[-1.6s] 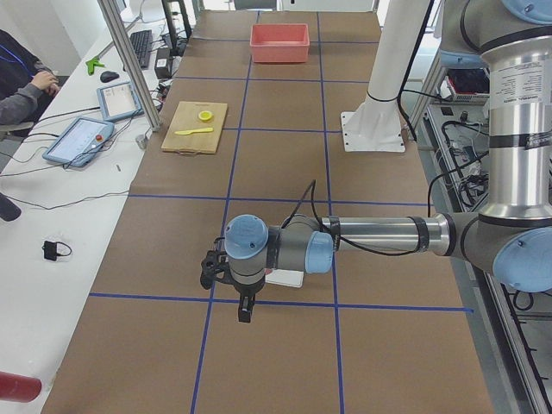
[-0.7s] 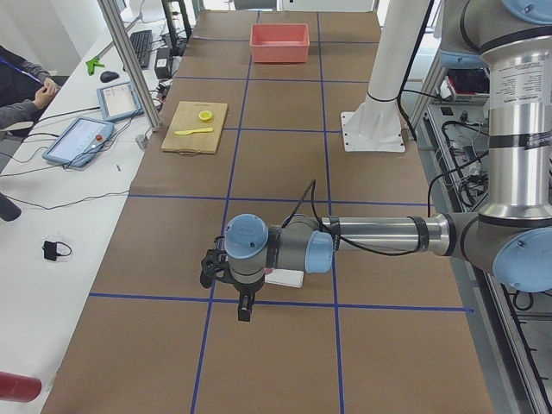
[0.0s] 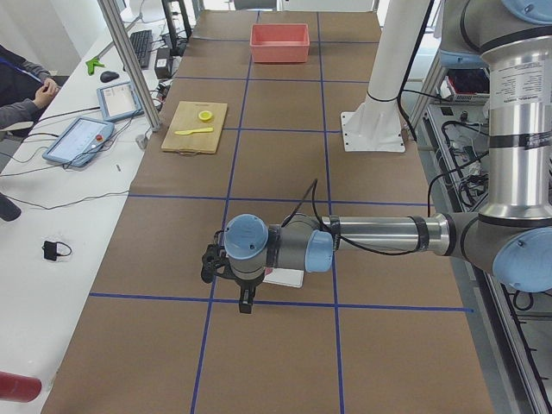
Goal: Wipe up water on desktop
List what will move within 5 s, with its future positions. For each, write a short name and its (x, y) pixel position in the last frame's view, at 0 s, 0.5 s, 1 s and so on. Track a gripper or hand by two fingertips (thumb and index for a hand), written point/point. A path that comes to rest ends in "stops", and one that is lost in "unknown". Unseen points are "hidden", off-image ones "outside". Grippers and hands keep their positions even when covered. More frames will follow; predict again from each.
pink and gray cloth: (254, 263) (254, 263) (254, 263) (254, 263) (254, 263) (254, 263) (254, 263) (254, 263) (252, 263) (250, 263) (234, 235)
robot's left gripper: (248, 306)/(253, 274) (232, 289)/(241, 258) (219, 270)/(229, 241) (244, 260)/(246, 231) (252, 263)/(252, 236) (241, 258)/(241, 239) (240, 258)/(240, 239) (242, 256)/(242, 241) (245, 250)/(245, 250) (243, 238)/(243, 238) (232, 209)/(232, 209)

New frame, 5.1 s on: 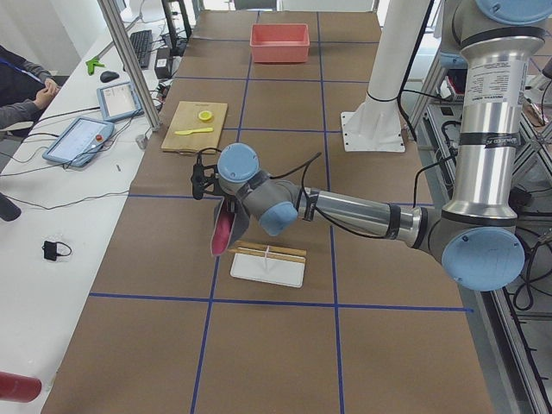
pink and gray cloth: (229, 226) (225, 195) (221, 165) (226, 145) (232, 126) (243, 112) (251, 103) (257, 96) stops
robot's left gripper: (231, 197)/(231, 197) (221, 158)/(221, 157) (219, 136)/(219, 136) (225, 118)/(225, 118) (232, 100)/(232, 100) (242, 87)/(242, 87) (251, 76)/(251, 75) (258, 69)/(258, 69) (259, 67)/(259, 67) (258, 66)/(258, 66) (254, 73)/(254, 73)
robot's right gripper: (285, 3)/outside (282, 4)/outside (274, 10)/(269, 6) (266, 27)/(258, 23) (262, 49)/(251, 45) (266, 64)/(253, 59) (272, 76)/(259, 69) (273, 83)/(259, 73) (277, 88)/(264, 77) (283, 92)/(269, 81) (288, 83)/(274, 72)

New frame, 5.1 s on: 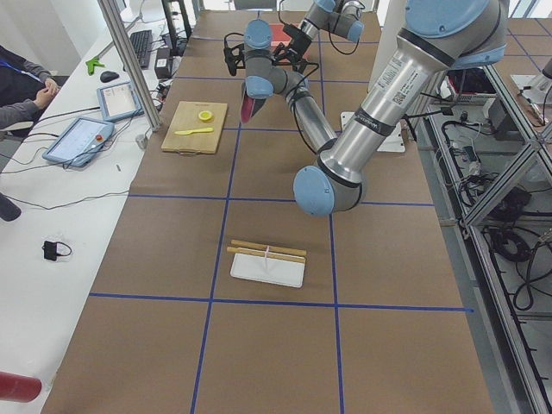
pink and gray cloth: (253, 97) (255, 94) (258, 91) (260, 89) (263, 88) (264, 89) (265, 88) (265, 86) stops
robot's left gripper: (254, 73)/(254, 72) (256, 67)/(256, 67) (259, 64)/(259, 64) (264, 62)/(263, 62) (266, 61)/(266, 60) (266, 61)/(266, 61) (260, 72)/(259, 64) (241, 98)/(239, 73) (217, 135)/(220, 108) (191, 180)/(206, 156) (172, 247)/(195, 224)
robot's right gripper: (289, 83)/(274, 72) (289, 86)/(274, 75) (287, 88)/(273, 76) (285, 88)/(273, 77) (280, 86)/(275, 81) (277, 82)/(276, 82) (277, 80)/(276, 80) (275, 78)/(274, 78) (266, 73)/(266, 72) (261, 67)/(260, 67) (263, 67)/(262, 66)

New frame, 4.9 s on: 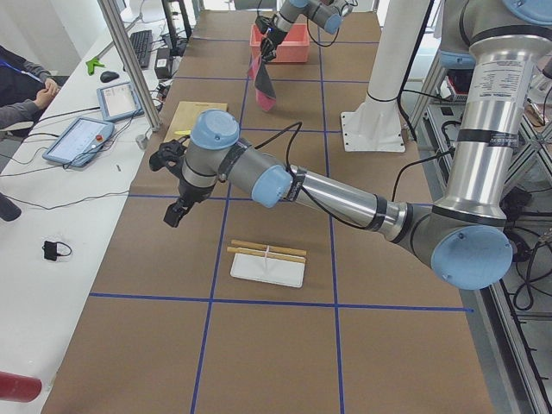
pink and gray cloth: (263, 83) (268, 84) (272, 86) (274, 92) (277, 102) (279, 115) (281, 121) (279, 105) (276, 88) (274, 90) (272, 91)
human hand on the left: (47, 87)/(53, 91) (47, 87)/(53, 91) (47, 87)/(53, 91) (47, 87)/(53, 91) (47, 87)/(53, 91) (47, 87)/(53, 91) (47, 87)/(53, 91) (46, 87)/(53, 91) (42, 88)/(49, 90) (28, 87)/(36, 90) (14, 86)/(22, 90)
human hand on the right: (51, 85)/(56, 92) (51, 85)/(56, 92) (51, 85)/(56, 92) (51, 85)/(56, 92) (51, 85)/(56, 92) (51, 85)/(56, 92) (51, 85)/(56, 92) (50, 85)/(56, 92) (45, 89)/(51, 96) (29, 99)/(35, 108) (13, 110)/(19, 121)
robot's left gripper: (174, 224)/(196, 203) (182, 310)/(204, 279) (190, 331)/(211, 298) (191, 332)/(211, 299) (192, 332)/(212, 299) (193, 333)/(214, 299) (193, 331)/(213, 298) (190, 329)/(211, 296) (190, 329)/(210, 295) (192, 331)/(211, 297) (221, 323)/(225, 286)
robot's right gripper: (261, 67)/(261, 66) (268, 64)/(268, 64) (279, 64)/(279, 63) (288, 78)/(288, 78) (287, 111)/(287, 110) (287, 133)/(287, 133) (290, 120)/(290, 120) (283, 96)/(283, 95) (283, 73)/(283, 73) (281, 71)/(281, 70) (278, 94)/(278, 94)

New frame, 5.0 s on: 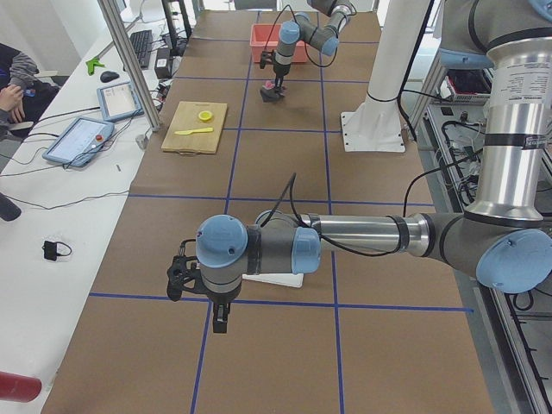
pink and gray cloth: (272, 91) (274, 110) (276, 107) (278, 100) (276, 88) (273, 74) (271, 56) (269, 33) (276, 20) (276, 21) (271, 27)
robot's left gripper: (221, 323)/(225, 286) (237, 315)/(240, 282) stops
robot's right gripper: (278, 94)/(278, 94) (285, 105)/(285, 105) (286, 106)/(286, 106) (284, 91)/(285, 90) (284, 73)/(284, 72) (279, 63)/(279, 62) (278, 42)/(278, 42) (277, 15)/(277, 14) outside (280, 2)/(280, 2) (275, 14)/(275, 14)

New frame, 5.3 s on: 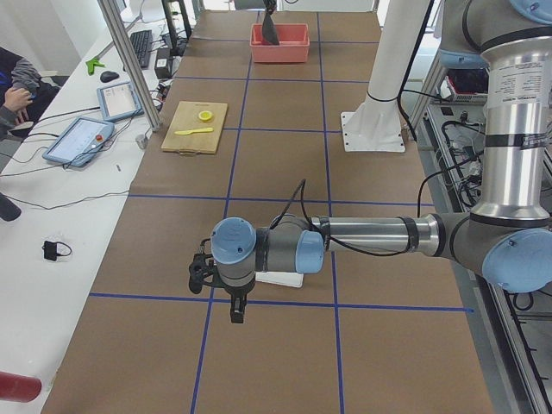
pink and gray cloth: (269, 31) (269, 35) (268, 39) stops
robot's right gripper: (272, 19)/(271, 18) (272, 21)/(267, 15) (283, 12)/(279, 4) (289, 11)/(287, 3) (288, 12)/(286, 5) (287, 9)/(284, 3) stops

